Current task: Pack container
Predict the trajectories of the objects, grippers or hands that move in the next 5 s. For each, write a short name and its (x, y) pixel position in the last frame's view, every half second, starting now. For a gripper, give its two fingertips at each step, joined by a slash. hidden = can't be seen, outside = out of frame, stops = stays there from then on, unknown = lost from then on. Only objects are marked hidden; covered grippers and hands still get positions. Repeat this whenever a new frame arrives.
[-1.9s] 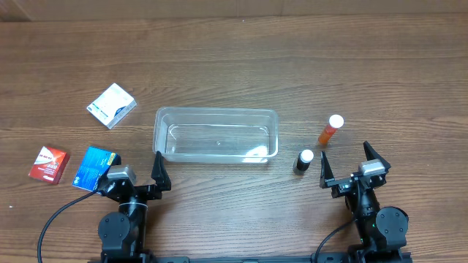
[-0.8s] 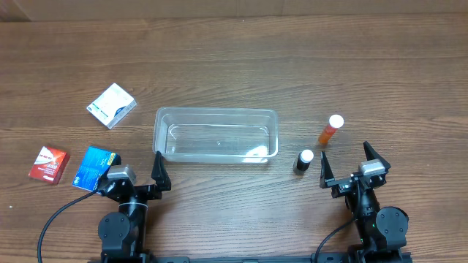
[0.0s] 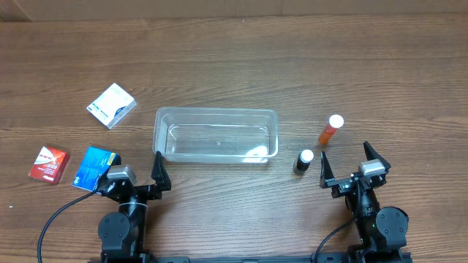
robot's left gripper: (120, 161)/(156, 155) (120, 161)/(156, 155) (101, 173)/(140, 164) (98, 176)/(140, 162) (106, 174)/(147, 160) stops
robot's right gripper: (323, 152)/(363, 143) (323, 152)/(361, 145) (332, 140)/(372, 137) (331, 136)/(372, 137) (317, 146)/(355, 153) (309, 146)/(346, 155) (295, 154)/(331, 161) (295, 155)/(327, 161) (301, 153)/(317, 157) (305, 154)/(315, 156) (310, 158)/(320, 159)

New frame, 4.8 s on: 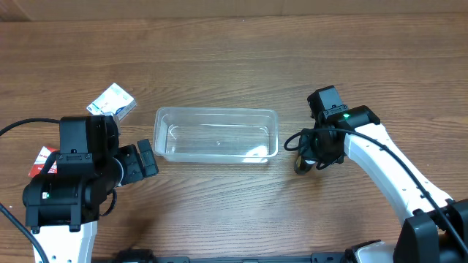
dark bottle with white cap: (304, 162) hidden hidden (267, 123) (263, 126) (266, 126) stops
robot's right gripper: (306, 155)/(316, 156) (311, 138)/(321, 139) (278, 107)/(289, 106) (263, 113)/(273, 112) (260, 117)/(269, 116) (252, 118)/(277, 115) (257, 91)/(292, 87) (334, 86)/(375, 98) (322, 120)/(357, 130) (331, 123)/(345, 127) (334, 125)/(343, 127)

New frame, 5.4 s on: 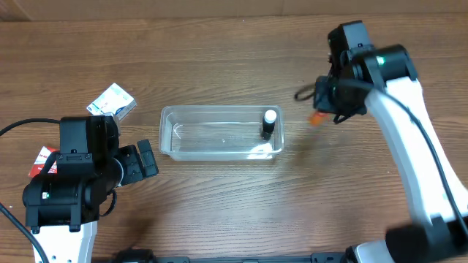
orange tube with white cap: (323, 111) (276, 127) hidden (273, 139) stops
robot's left gripper: (107, 174)/(148, 159) (107, 174)/(148, 159) (107, 174)/(148, 159) (107, 174)/(148, 159) (107, 174)/(148, 159) (107, 174)/(148, 159) (78, 157)/(124, 140) (48, 103)/(94, 90) (76, 89)/(112, 91) (94, 91)/(125, 102) (108, 95)/(135, 108)
robot's right gripper: (320, 105)/(330, 106) (280, 123)/(290, 122) (275, 134)/(284, 134) (271, 138)/(279, 138) (266, 141)/(288, 138) (266, 115)/(306, 113) (350, 97)/(388, 119) (353, 102)/(391, 123) stops

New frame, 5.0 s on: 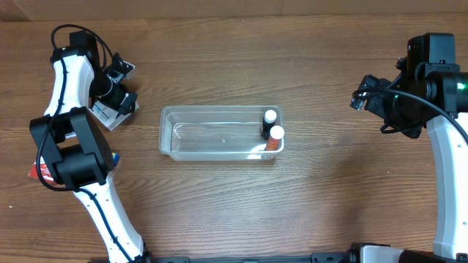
white box: (113, 108) (117, 111) (112, 108) (98, 99) (137, 104) (175, 111) (185, 124) (188, 133) (189, 135) (188, 137) (186, 142)
robot's left gripper: (107, 95)/(135, 107) (112, 104)/(138, 112) (111, 106)/(134, 111) (92, 94)/(118, 95) (104, 105)/(134, 98) (167, 106)/(194, 100) (176, 121)/(201, 116) (173, 125)/(201, 121) (174, 126)/(200, 122) (187, 126)/(193, 125) (184, 148)/(190, 148)

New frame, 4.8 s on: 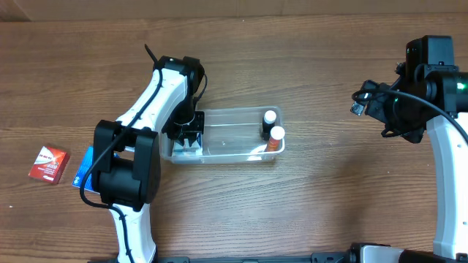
robot's left gripper: (186, 142)/(192, 142) (181, 135)/(188, 135) (140, 111)/(172, 108) (40, 174)/(85, 146) (41, 166)/(83, 145) (70, 160)/(107, 155) (81, 162)/(114, 166) (85, 165)/(117, 168) (87, 170)/(120, 171) (90, 172)/(117, 171) (89, 168)/(115, 163)

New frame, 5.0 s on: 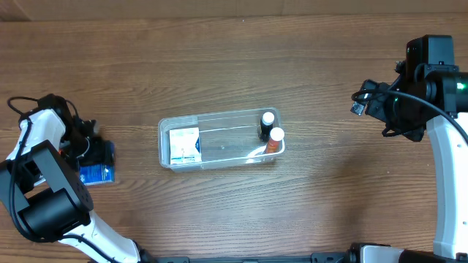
blue box: (97, 164) (131, 148) (165, 132) (199, 116) (205, 126) (210, 137) (215, 145) stops
robot's left gripper: (89, 168)/(115, 163) (63, 139)/(90, 127) (98, 119)/(128, 109) (180, 116)/(211, 110) (202, 133)/(230, 126) (200, 135)/(227, 128) (202, 146)/(228, 140) (202, 145)/(228, 140) (201, 145)/(229, 140) (197, 147)/(232, 142) (167, 136)/(207, 130)

